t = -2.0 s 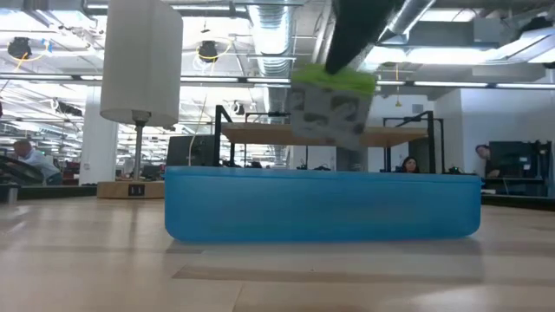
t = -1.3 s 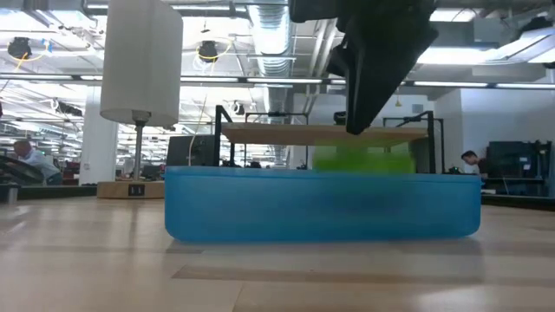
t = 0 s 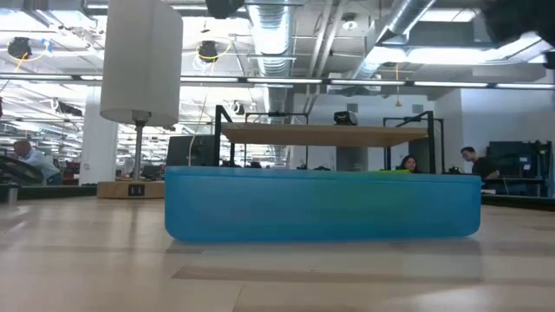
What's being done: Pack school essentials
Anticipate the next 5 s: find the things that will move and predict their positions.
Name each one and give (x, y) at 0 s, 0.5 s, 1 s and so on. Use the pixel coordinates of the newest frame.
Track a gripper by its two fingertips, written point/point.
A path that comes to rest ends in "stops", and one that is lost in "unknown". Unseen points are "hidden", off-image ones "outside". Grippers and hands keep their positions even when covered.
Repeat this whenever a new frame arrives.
small container with green lid: (361, 199) (361, 199) (361, 199) (361, 199) (361, 199) (361, 199) (361, 199) (361, 199) (361, 199) (336, 197) (336, 197)
translucent blue bin: (322, 205) (322, 205) (322, 205) (322, 205) (322, 205) (322, 205) (322, 205) (322, 205) (322, 205) (303, 198) (303, 198)
robot's left gripper: outside outside outside outside (298, 4)/outside (306, 50)/(313, 15) (307, 23)/outside outside outside outside outside
robot's right gripper: outside outside outside outside outside outside (453, 113)/(453, 113) (340, 148)/(340, 148) (307, 175)/(306, 175) (295, 183)/(295, 184) (323, 118)/(323, 118)

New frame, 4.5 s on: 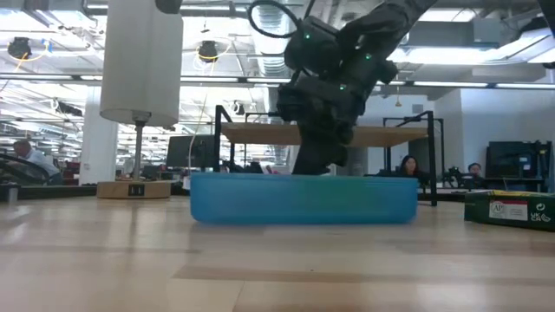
green and yellow crayon box: (515, 210) (515, 210) (515, 210) (515, 210) (516, 213) (516, 216) (517, 220) (517, 220) (510, 222) (458, 224) (426, 225)
robot's left gripper: outside outside outside outside outside (252, 5)/outside (317, 11)/outside (323, 30)/outside (307, 70)/(319, 37) (302, 113)/(314, 80) (259, 153)/(269, 126)
robot's right gripper: (295, 183)/(295, 184) (323, 118)/(323, 118) (430, 148)/(430, 148) (550, 188)/(550, 188) (546, 208)/(546, 208) (518, 219)/(518, 219) (474, 200)/(474, 201) (482, 136)/(482, 136) outside outside (516, 212)/(515, 212)

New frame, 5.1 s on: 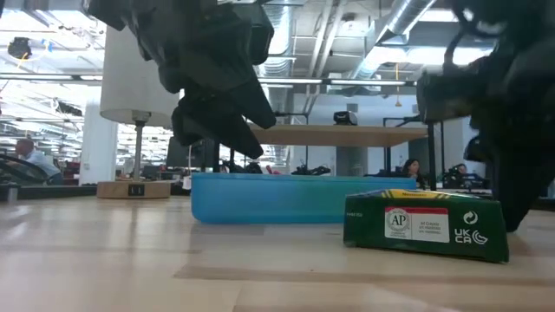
green and yellow crayon box: (426, 225) (425, 226) (423, 227) (411, 229) (364, 240) (343, 245) (343, 245) (338, 245) (328, 244) (316, 244) (345, 179)
robot's left gripper: (259, 154)/(269, 128) (244, 163)/(252, 139) (225, 165)/(231, 138) (228, 163)/(237, 136) (233, 157)/(243, 127) (226, 157)/(230, 128) (238, 160)/(229, 139) (261, 190)/(239, 180) (272, 194)/(246, 187) (263, 245)/(244, 246) (310, 192)/(299, 186)
robot's right gripper: (507, 224)/(507, 224) (429, 206)/(429, 206) (399, 161)/(399, 161) (435, 215)/(435, 215) (403, 210)/(403, 210) (417, 165)/(417, 166) (483, 183)/(482, 183) (470, 246)/(469, 246) (441, 246)/(441, 247) (416, 239)/(416, 239) (420, 183)/(419, 184)

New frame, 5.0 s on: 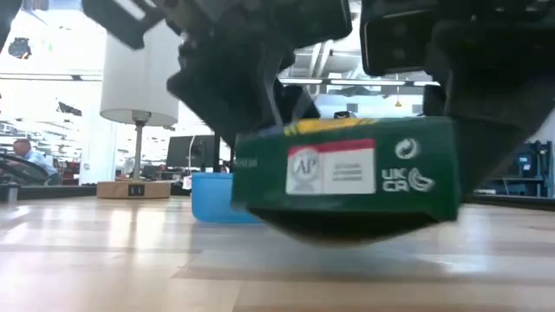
green and yellow crayon box: (345, 179) (335, 146) (328, 116) (329, 109) (310, 138) (306, 153) (302, 169) (298, 182) stops
robot's left gripper: (310, 192)/(299, 186) (307, 178)/(302, 172) (289, 144)/(285, 138) (280, 129)/(279, 125) (280, 142)/(280, 139) (261, 150)/(261, 147) (272, 96)/(274, 90) (274, 20)/(277, 9) outside (243, 3)/outside outside
robot's right gripper: (420, 183)/(419, 184) (380, 123)/(380, 124) (361, 112)/(362, 113) (339, 106)/(340, 106) (326, 139)/(326, 140) (336, 158)/(336, 158) (319, 140)/(319, 140) (298, 123)/(298, 123) (287, 116)/(287, 116) (292, 147)/(292, 148) (299, 152)/(299, 153)

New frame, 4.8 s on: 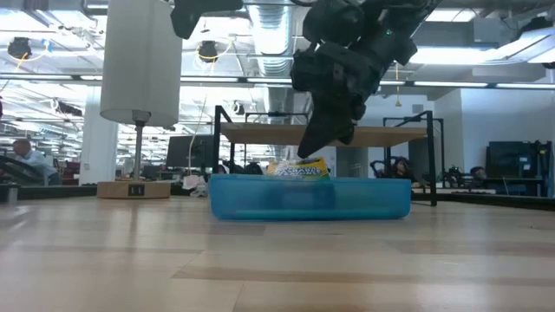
small container with green lid: (340, 196) (346, 197) (352, 197) stops
robot's left gripper: (243, 4)/outside outside outside outside outside outside outside outside outside outside outside
robot's right gripper: (302, 153)/(302, 153) (303, 175)/(303, 175) (308, 179)/(308, 179) (301, 121)/(301, 121) (306, 116)/(307, 116) (305, 114)/(307, 117) (305, 114)/(307, 118) (305, 114)/(307, 118) (304, 113)/(307, 117) (310, 116)/(312, 120) (314, 95)/(316, 100)

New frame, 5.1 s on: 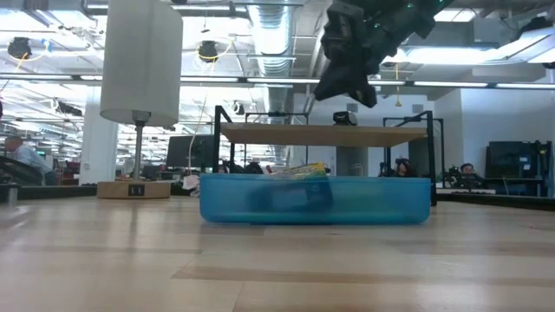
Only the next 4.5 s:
robot's left gripper: outside outside outside outside (188, 24)/(188, 12) (181, 66)/(183, 56) (179, 77)/(181, 68) (180, 92)/(182, 84) (180, 113)/(183, 106) (167, 170)/(172, 165)
robot's right gripper: (315, 94)/(317, 99) (316, 96)/(318, 100) (321, 89)/(323, 94) (341, 79)/(342, 84) (365, 101)/(366, 106) (374, 121)/(376, 125) (374, 125)/(376, 129) (374, 143)/(376, 146) (373, 143)/(374, 146) (374, 181)/(376, 183)

